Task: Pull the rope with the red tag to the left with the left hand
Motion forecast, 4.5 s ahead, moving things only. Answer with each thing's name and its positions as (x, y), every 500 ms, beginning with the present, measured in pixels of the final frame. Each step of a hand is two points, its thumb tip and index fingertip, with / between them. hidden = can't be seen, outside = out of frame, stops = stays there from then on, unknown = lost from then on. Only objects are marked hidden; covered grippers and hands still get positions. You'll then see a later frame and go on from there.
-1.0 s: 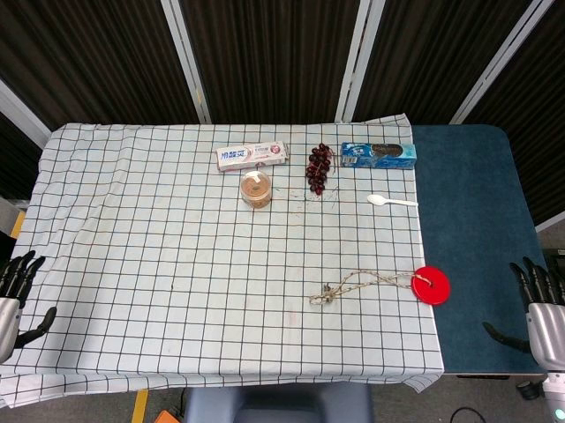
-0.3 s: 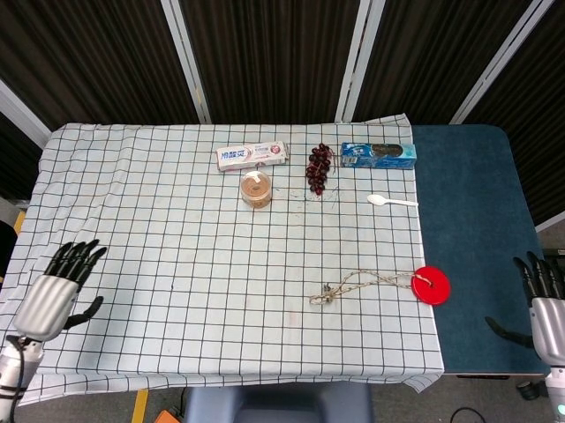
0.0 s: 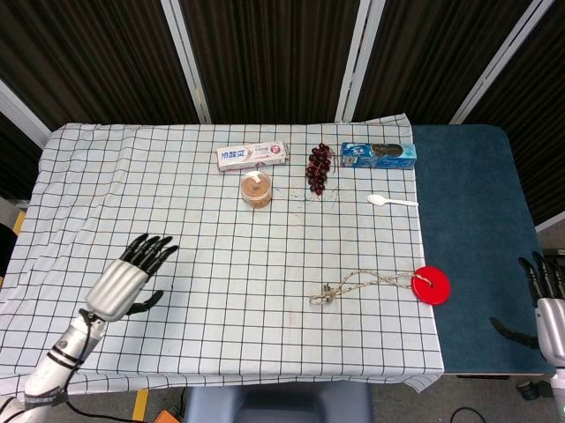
red round tag: (431, 286) (431, 286) (431, 286) (431, 286) (431, 286) (431, 286) (407, 285) (282, 280) (141, 268) (84, 263)
beige knotted rope: (362, 285) (362, 285) (362, 285) (362, 285) (362, 285) (364, 285) (335, 281) (214, 260) (85, 253) (46, 252)
left robot hand: (162, 292)/(178, 247) (251, 304)/(279, 265) (294, 303)/(326, 271) (310, 307)/(341, 278) (313, 308)/(338, 284) (314, 299)/(321, 292) (278, 285)/(282, 279) (177, 251)/(180, 244) outside (41, 246)/(43, 241)
right robot hand: (491, 319)/(519, 258) (507, 318)/(542, 259) (512, 318)/(551, 262) (519, 319)/(563, 263) (524, 320)/(563, 265) (523, 320)/(563, 265) (516, 318)/(558, 262) (505, 316)/(538, 258) (501, 316)/(533, 259) (498, 317)/(530, 260)

